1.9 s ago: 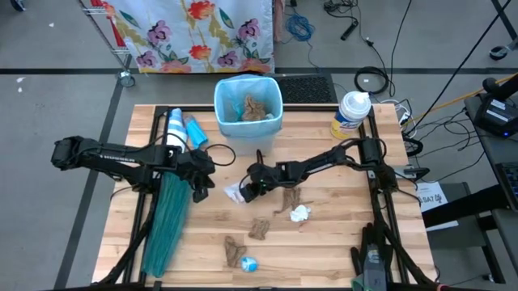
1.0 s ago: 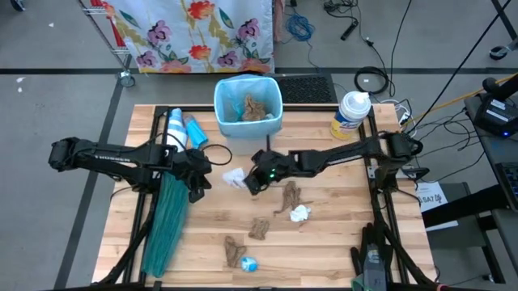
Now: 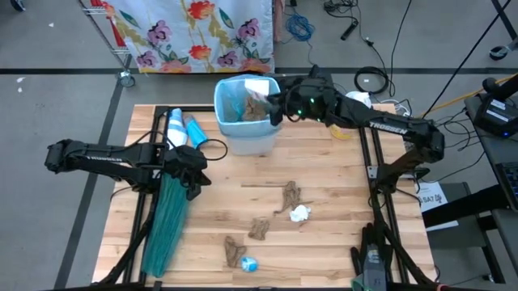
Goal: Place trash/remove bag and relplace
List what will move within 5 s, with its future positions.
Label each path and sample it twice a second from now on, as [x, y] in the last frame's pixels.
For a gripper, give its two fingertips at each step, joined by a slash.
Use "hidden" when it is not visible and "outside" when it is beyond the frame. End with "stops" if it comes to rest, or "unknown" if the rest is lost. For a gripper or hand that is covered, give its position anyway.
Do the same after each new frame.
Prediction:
white wipe: [257, 87] [262, 116] stops
crumpled white tissue: [300, 213] [300, 213] [300, 213] [300, 213] [300, 213] hidden hidden hidden hidden [268, 103] [255, 98]
robot's right gripper: [267, 98]/[267, 98] [267, 96]/[271, 93] [283, 125]/[288, 122] [283, 176]/[289, 174] [286, 204]/[292, 203] [296, 214]/[302, 213] [296, 214]/[297, 214] [300, 207]/[300, 207] [294, 160]/[294, 160] [269, 101]/[269, 101] [257, 86]/[260, 83]

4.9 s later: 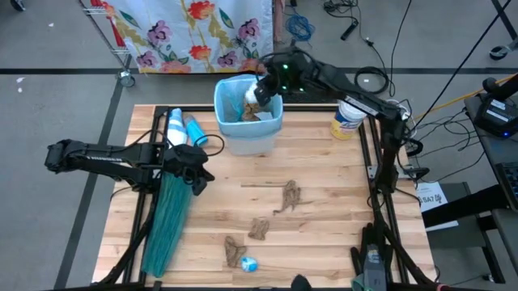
crumpled white tissue: [253, 95] [263, 112] stops
robot's left gripper: [214, 178]/[214, 179] [214, 178]/[214, 179] [213, 183]/[214, 184] [213, 190]/[213, 191] [218, 214]/[217, 215] [228, 231]/[227, 232] [232, 243]/[232, 248] [230, 239]/[232, 249] [229, 243]/[236, 249] [231, 248]/[233, 250] [236, 246]/[236, 246]
robot's right gripper: [258, 84]/[260, 83] [266, 92]/[272, 87] [273, 136]/[279, 131] [277, 198]/[284, 195] [291, 222]/[298, 221] [300, 230]/[307, 227] [307, 239]/[313, 235] [309, 241]/[315, 236] [309, 241]/[315, 236] stops

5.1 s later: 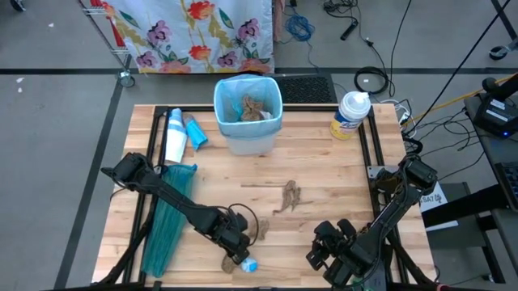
brown burlap scrap: [231, 258] [230, 259] [230, 259] [230, 260] [231, 252] [236, 230] [247, 167] [245, 114] [250, 108] stops
robot's left gripper: [235, 244]/[235, 244] [230, 244]/[232, 246] [226, 245]/[231, 252] [224, 254]/[229, 260] [228, 253]/[229, 254] [229, 226]/[229, 226] [238, 162]/[238, 162] [234, 105]/[234, 105] [237, 100]/[240, 104] [231, 109]/[235, 115] [222, 164]/[225, 171]
robot's right gripper: [313, 241]/[319, 236] [313, 242]/[319, 237] [312, 244]/[317, 239] [309, 247]/[315, 242] [309, 247]/[315, 242] [310, 244]/[316, 239] [305, 251]/[311, 247] [301, 258]/[306, 253] stops

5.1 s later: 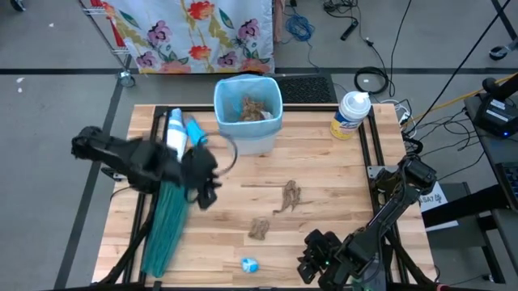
frayed brown burlap scrap: [291, 196] [291, 196] [291, 196] [291, 196] [291, 196] [292, 195] [293, 192] [293, 188] hidden [257, 86] [256, 109]
robot's left gripper: [219, 175]/[222, 182] [212, 223]/[215, 229] [207, 226]/[210, 232] [207, 202]/[208, 209] [206, 191]/[207, 198] [201, 190]/[202, 197] [193, 188]/[193, 194] [191, 184]/[192, 190] [196, 181]/[197, 187] stops
robot's right gripper: [298, 259]/[303, 253] [293, 253]/[297, 247] [300, 222]/[304, 219] [294, 214]/[298, 212] [296, 193]/[304, 191] [287, 186]/[299, 185] [290, 194]/[291, 194] [292, 167]/[292, 167] [266, 93]/[266, 93] [249, 77]/[255, 75] [250, 85]/[259, 82]

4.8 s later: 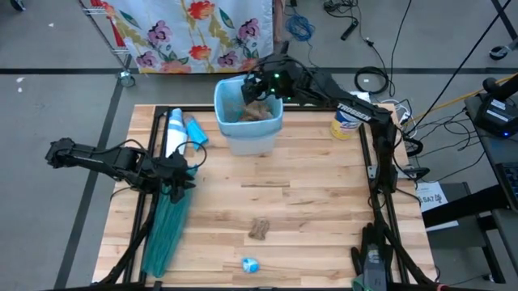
small brown burlap scrap: [259, 229] [259, 229] [259, 229] [259, 229] hidden hidden hidden hidden [254, 106] stops
robot's right gripper: [246, 80]/[255, 75] [262, 123]/[270, 119] [266, 179]/[274, 174] [262, 226]/[269, 220] [255, 232]/[262, 227] [273, 210]/[273, 210] [277, 160]/[277, 160] [258, 111]/[258, 111] [258, 86]/[265, 82] [266, 101]/[274, 95] [256, 148]/[263, 141]

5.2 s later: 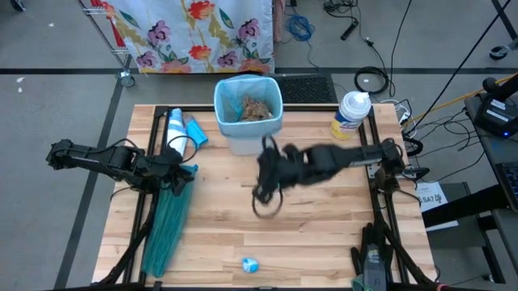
robot's left gripper: [192, 174]/[195, 179] [191, 176]/[193, 181] [189, 176]/[191, 182] [185, 179]/[188, 184] [185, 181]/[187, 186] [185, 181]/[187, 186] [187, 180]/[189, 185] [189, 180]/[192, 184] [189, 176]/[192, 180] [189, 175]/[192, 180] [194, 176]/[197, 180]
robot's right gripper: [258, 176]/[265, 168] [271, 243]/[273, 232] [262, 262]/[261, 251] [247, 268]/[245, 259] [258, 223]/[258, 223] [260, 161]/[261, 161] [258, 108]/[258, 108] [255, 102]/[260, 96] [267, 117]/[273, 111] [285, 173]/[286, 172] [290, 205]/[290, 205]

